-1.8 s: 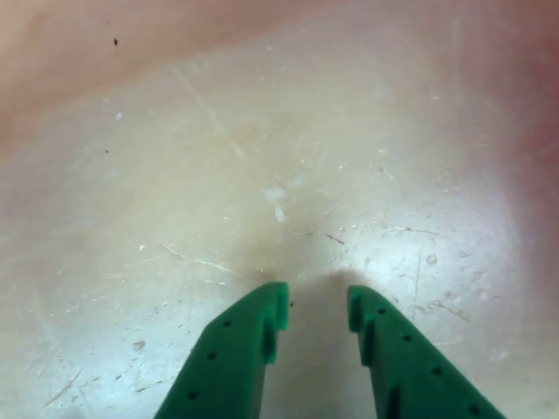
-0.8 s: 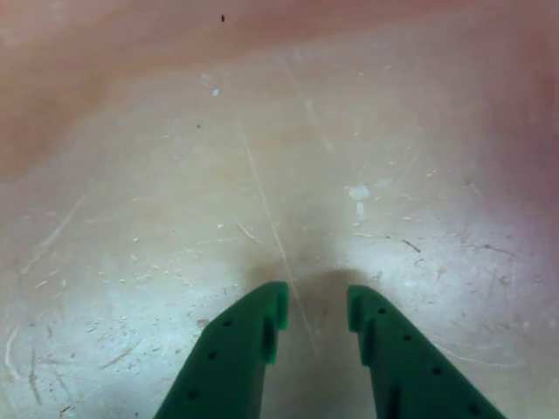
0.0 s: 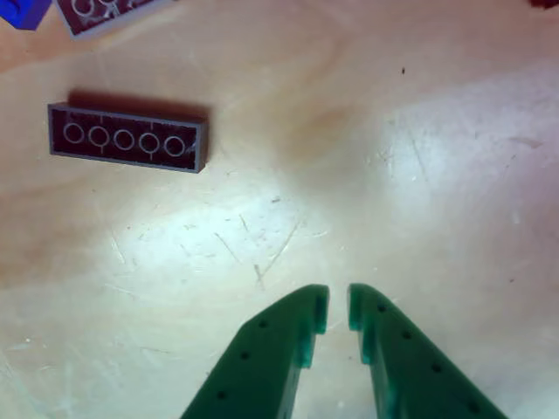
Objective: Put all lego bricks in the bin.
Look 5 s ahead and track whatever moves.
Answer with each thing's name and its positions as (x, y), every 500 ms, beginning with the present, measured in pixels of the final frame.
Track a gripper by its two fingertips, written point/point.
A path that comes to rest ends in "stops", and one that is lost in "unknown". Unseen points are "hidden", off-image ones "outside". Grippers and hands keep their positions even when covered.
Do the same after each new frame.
dark gray 2x6 brick: (128, 137) (224, 274) (290, 309) (317, 325) (317, 326) (318, 321) hidden hidden hidden hidden (463, 302)
brown 2x6 brick: hidden (17, 191) (17, 206) (44, 204) hidden hidden (44, 340) (171, 241) (263, 250) (318, 316) (318, 316)
gray 2x4 brick: (109, 7) (117, 180) (136, 187) (160, 200) hidden hidden (114, 361) (261, 328) (341, 357) (370, 415) hidden
blue 2x2 brick: (21, 7) (62, 240) (63, 265) (105, 249) hidden hidden (68, 381) (179, 312) hidden hidden hidden
white 2x6 plate: hidden hidden hidden (199, 16) hidden hidden (193, 244) (442, 267) hidden hidden (41, 365)
gray 2x4 brick: hidden hidden hidden (131, 13) hidden hidden (148, 240) (414, 207) (534, 238) (442, 312) (4, 373)
green 2x2 brick: hidden hidden hidden hidden (38, 332) hidden (300, 255) hidden hidden hidden (146, 337)
small black brick: hidden hidden hidden hidden (86, 322) hidden (338, 264) hidden hidden hidden (188, 331)
red 2x2 brick: hidden hidden hidden hidden (58, 270) hidden (339, 216) hidden hidden hidden (169, 287)
gray 2x4 brick: hidden hidden hidden hidden hidden hidden (298, 107) hidden hidden hidden (88, 196)
blue 2x4 brick: hidden hidden hidden hidden (12, 162) hidden (337, 106) hidden hidden hidden (123, 181)
gray 2x2 brick: hidden hidden hidden hidden hidden hidden (241, 203) hidden hidden hidden (66, 309)
blue 2x4 brick: hidden hidden hidden hidden (4, 284) hidden (274, 194) hidden hidden hidden (99, 286)
green 1x3 brick: hidden hidden hidden hidden hidden hidden (276, 147) hidden hidden hidden (84, 238)
blue 2x2 brick: hidden hidden hidden hidden (154, 148) hidden (471, 166) hidden hidden hidden (152, 230)
green gripper: (323, 288)/(355, 287) (140, 286)/(354, 286) (237, 284)/(357, 286) (276, 284)/(359, 287) (276, 285)/(359, 289) (220, 282)/(354, 287) (44, 307)/(354, 288) (55, 305)/(354, 289) (152, 295)/(356, 288) (276, 283)/(359, 288) (276, 284)/(359, 288)

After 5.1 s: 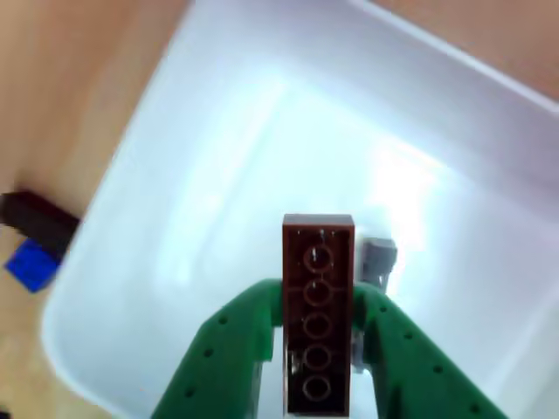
dark gray 2x6 brick: (372, 304) hidden hidden hidden (535, 382) (318, 317) hidden hidden hidden hidden hidden
brown 2x6 brick: (318, 315) hidden hidden hidden (494, 339) (232, 283) hidden hidden hidden hidden hidden
gray 2x4 brick: hidden (192, 407) (313, 195) (319, 266) (319, 267) (480, 340) hidden hidden hidden hidden hidden
blue 2x2 brick: hidden (109, 395) (106, 56) (9, 145) hidden hidden (75, 358) (305, 226) (310, 256) (316, 286) hidden
white 2x6 plate: hidden (208, 258) hidden (371, 9) (102, 354) hidden (172, 252) hidden hidden (339, 362) (304, 331)
gray 2x4 brick: hidden (162, 259) hidden hidden (63, 357) hidden (119, 247) hidden hidden (303, 342) (248, 323)
green 2x2 brick: hidden (313, 257) hidden hidden (191, 349) hidden (289, 279) hidden hidden hidden hidden
small black brick: hidden (352, 260) hidden hidden hidden hidden (329, 292) hidden hidden hidden hidden
red 2x2 brick: hidden (348, 216) hidden hidden (223, 311) hidden (337, 241) hidden hidden (487, 392) (494, 309)
gray 2x4 brick: hidden (291, 110) hidden hidden (190, 231) hidden (302, 114) hidden hidden (479, 282) hidden
blue 2x4 brick: hidden (331, 105) hidden hidden (218, 228) hidden (345, 117) hidden hidden (517, 295) hidden
gray 2x2 brick: hidden (249, 214) hidden hidden (142, 312) hidden (229, 215) hidden hidden hidden hidden
blue 2x4 brick: hidden (279, 200) hidden hidden (170, 302) hidden (266, 208) hidden hidden (436, 340) (409, 272)
green 1x3 brick: hidden (274, 152) hidden hidden (173, 264) hidden (273, 155) hidden hidden (447, 306) (398, 224)
blue 2x2 brick: (32, 264) (472, 151) hidden hidden hidden hidden (486, 197) hidden hidden hidden hidden
green gripper: (276, 284)/(359, 287) (75, 300)/(354, 289) (102, 292)/(354, 287) (276, 283)/(359, 287) (276, 285)/(359, 288) (204, 281)/(354, 286) (148, 286)/(354, 287) (142, 289)/(354, 288) (203, 286)/(356, 288) (264, 284)/(358, 287) (247, 283)/(357, 287)

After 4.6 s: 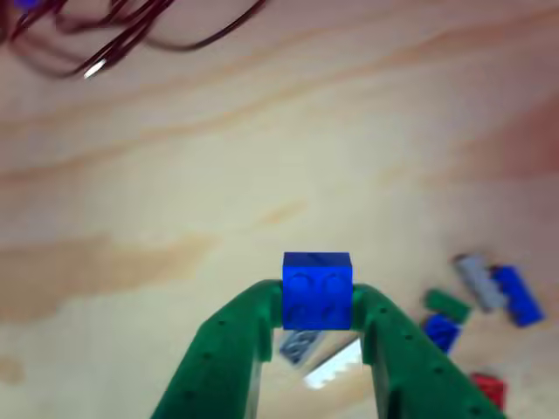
blue 2x2 brick: (317, 292) hidden hidden hidden hidden (432, 245) hidden hidden hidden hidden hidden
white 2x6 plate: (339, 362) (295, 323) (251, 284) (207, 244) (297, 294) (333, 313) hidden hidden hidden hidden hidden
gray 2x4 brick: (303, 342) (235, 318) (166, 293) (98, 269) (163, 251) hidden hidden hidden (308, 205) (297, 294) hidden
green 2x2 brick: hidden hidden hidden (437, 194) (409, 216) hidden hidden hidden hidden hidden hidden
small black brick: hidden hidden hidden (519, 181) (466, 200) hidden hidden hidden hidden hidden hidden
red 2x2 brick: (487, 392) (495, 289) (503, 185) (511, 82) (456, 128) hidden hidden hidden hidden hidden hidden
gray 2x4 brick: (479, 282) hidden hidden hidden (328, 17) hidden hidden hidden hidden hidden hidden
blue 2x4 brick: (517, 295) hidden hidden hidden (391, 7) hidden hidden hidden hidden hidden hidden
gray 2x2 brick: hidden hidden hidden (271, 135) (313, 155) hidden hidden hidden hidden hidden hidden
blue 2x4 brick: (436, 340) (402, 254) (368, 168) (334, 82) (347, 118) hidden hidden hidden hidden hidden hidden
green 1x3 brick: (447, 306) (385, 204) (323, 102) (261, 1) (297, 56) hidden hidden hidden hidden hidden hidden
green gripper: (276, 284)/(358, 287) (240, 283)/(357, 287) (203, 283)/(355, 287) (167, 283)/(354, 286) (269, 285)/(356, 287) (309, 286)/(357, 287) (263, 286)/(356, 287) (187, 287)/(355, 288) (180, 286)/(354, 288) (220, 284)/(354, 287) (175, 288)/(354, 288)

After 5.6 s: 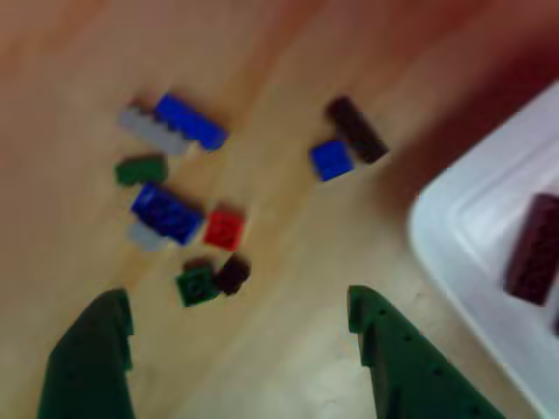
dark gray 2x6 brick: (557, 325) hidden hidden hidden hidden (281, 358) hidden hidden hidden hidden hidden
brown 2x6 brick: (536, 249) hidden hidden hidden (486, 308) (213, 334) hidden hidden hidden hidden hidden
green 2x2 brick: (197, 285) (228, 289) (259, 294) (270, 312) (278, 324) hidden hidden (352, 9) (433, 59) (535, 122) (466, 173)
small black brick: (232, 274) (280, 275) (328, 275) (325, 289) (321, 302) hidden hidden (436, 89) (489, 143) (555, 209) (498, 238)
red 2x2 brick: (224, 229) (301, 220) (377, 210) (381, 229) (238, 280) hidden hidden (118, 186) (180, 219) (257, 261) (287, 272)
gray 2x4 brick: (154, 130) (243, 67) (332, 3) (344, 40) (165, 183) hidden hidden hidden hidden (79, 48) (150, 134)
blue 2x4 brick: (191, 121) (310, 64) (428, 7) (431, 42) (200, 173) hidden hidden (37, 3) (100, 17) (179, 35) (217, 123)
gray 2x2 brick: (148, 235) (176, 202) (205, 168) (233, 193) (160, 291) hidden hidden (4, 218) (38, 246) (80, 281) (146, 298)
blue 2x4 brick: (167, 214) (214, 172) (260, 130) (281, 159) (179, 265) hidden hidden (17, 172) (64, 198) (121, 230) (174, 261)
green 1x3 brick: (141, 171) (184, 95) (228, 19) (256, 60) (153, 224) hidden hidden hidden hidden (54, 135) (131, 196)
blue 2x2 brick: (331, 160) hidden hidden hidden (344, 202) hidden hidden (259, 3) (344, 36) (452, 77) (404, 146)
green gripper: (121, 292)/(354, 289) (147, 287)/(354, 288) (174, 283)/(355, 287) (223, 281)/(357, 287) (240, 283)/(354, 288) (312, 289)/(354, 287) (249, 286)/(354, 287) (186, 284)/(354, 287) (193, 283)/(354, 287) (218, 281)/(354, 286) (247, 282)/(356, 287)

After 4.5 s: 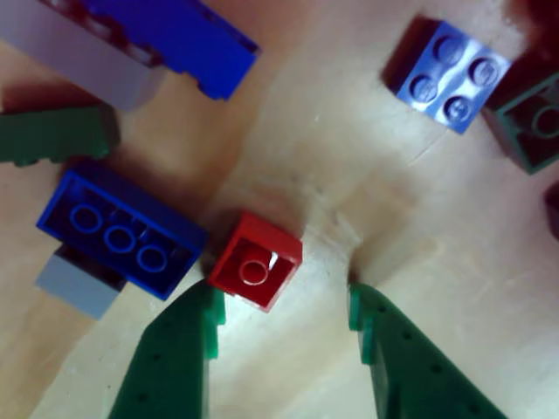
brown 2x6 brick: hidden hidden hidden (188, 344) (361, 314) hidden hidden hidden hidden hidden hidden
gray 2x4 brick: hidden hidden hidden (380, 395) (533, 407) hidden hidden hidden hidden hidden hidden
blue 2x2 brick: hidden hidden hidden (363, 333) (532, 348) hidden hidden hidden hidden hidden hidden
white 2x6 plate: hidden hidden hidden (313, 335) (481, 332) hidden hidden hidden hidden hidden hidden
gray 2x4 brick: hidden hidden hidden (344, 260) (523, 279) hidden hidden hidden hidden hidden hidden
green 2x2 brick: (535, 122) (466, 173) (398, 224) hidden (162, 240) (334, 333) hidden hidden hidden hidden hidden
small black brick: (555, 209) (498, 238) (442, 266) hidden (201, 278) (360, 403) hidden hidden hidden hidden hidden
red 2x2 brick: (257, 261) (287, 272) (317, 283) (322, 280) (402, 251) hidden hidden hidden hidden hidden hidden
gray 2x4 brick: (79, 48) (150, 134) (221, 220) hidden (4, 255) (151, 249) (234, 263) (222, 242) (244, 264) (271, 287) (317, 291)
blue 2x4 brick: (179, 35) (217, 123) (254, 210) hidden (16, 233) (213, 267) (337, 296) (380, 262) (412, 270) (417, 256) (251, 289)
gray 2x2 brick: (80, 281) (146, 298) (212, 314) hidden hidden (15, 371) hidden hidden (199, 415) hidden hidden
blue 2x4 brick: (121, 230) (174, 261) (226, 292) hidden (5, 329) (95, 359) (162, 404) (194, 399) (237, 406) (241, 407) (260, 400)
green 1x3 brick: (54, 135) (131, 196) (207, 257) hidden hidden (96, 293) (169, 321) (189, 319) (223, 344) (229, 346) (240, 310)
blue 2x2 brick: (452, 77) (404, 146) (357, 216) hidden (121, 232) (365, 341) (485, 402) (500, 396) (531, 398) (542, 380) (352, 368)
green gripper: (218, 281)/(354, 286) (247, 282)/(356, 287) (276, 284)/(358, 287) (265, 284)/(358, 287) (90, 296)/(354, 287) (147, 288)/(354, 286) (222, 281)/(354, 286) (207, 281)/(354, 287) (183, 282)/(354, 287) (220, 282)/(355, 287) (276, 284)/(358, 288)

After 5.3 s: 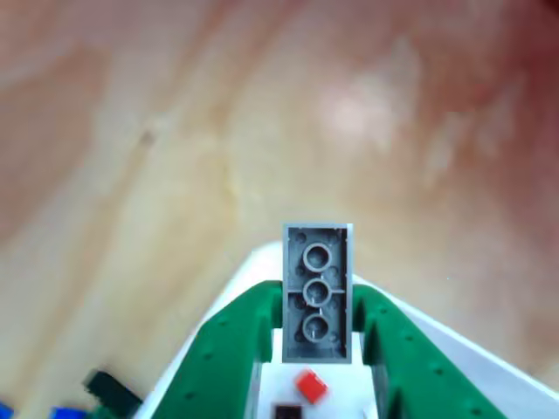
dark gray 2x6 brick: hidden hidden hidden hidden hidden hidden (556, 384) hidden hidden hidden (404, 365)
brown 2x6 brick: (287, 415) (362, 388) hidden hidden hidden (117, 377) (526, 347) (531, 343) (537, 339) (542, 334) (398, 311)
blue 2x2 brick: hidden (542, 405) hidden hidden hidden (327, 391) hidden hidden hidden hidden (550, 343)
white 2x6 plate: hidden (476, 393) hidden hidden hidden (259, 389) hidden hidden hidden hidden (474, 334)
gray 2x4 brick: hidden (525, 339) hidden hidden hidden (306, 316) hidden hidden hidden hidden (535, 242)
green 2x2 brick: (101, 415) (156, 347) hidden hidden hidden hidden (323, 251) (338, 252) (353, 253) (369, 253) (173, 234)
small black brick: hidden (192, 377) hidden hidden hidden hidden (362, 291) (374, 291) (387, 291) (399, 291) hidden
red 2x2 brick: (311, 387) hidden hidden hidden hidden (157, 298) (553, 275) (554, 275) (556, 274) (557, 274) (429, 230)
gray 2x4 brick: (317, 292) (458, 335) hidden hidden hidden (236, 312) hidden hidden hidden hidden (438, 220)
blue 2x4 brick: (4, 410) (24, 322) (328, 274) (321, 287) (317, 296) (304, 333) hidden hidden hidden hidden (535, 299)
gray 2x2 brick: hidden hidden hidden hidden hidden hidden (135, 360) (196, 341) (257, 322) (317, 304) hidden
blue 2x4 brick: hidden hidden (157, 416) (133, 410) hidden hidden (147, 329) (170, 323) (194, 316) (218, 310) hidden
green 1x3 brick: hidden hidden (140, 352) (134, 339) hidden hidden (132, 287) (158, 284) (184, 281) (211, 278) hidden
blue 2x2 brick: (68, 415) (122, 344) hidden hidden hidden hidden (283, 240) (300, 241) (318, 243) (335, 244) (128, 227)
green gripper: (276, 285)/(358, 288) (108, 293)/(354, 289) (125, 292)/(355, 291) (219, 286)/(357, 288) (276, 283)/(358, 287) (239, 281)/(354, 286) (107, 294)/(354, 288) (164, 292)/(355, 289) (220, 289)/(357, 289) (276, 286)/(359, 290) (146, 292)/(355, 288)

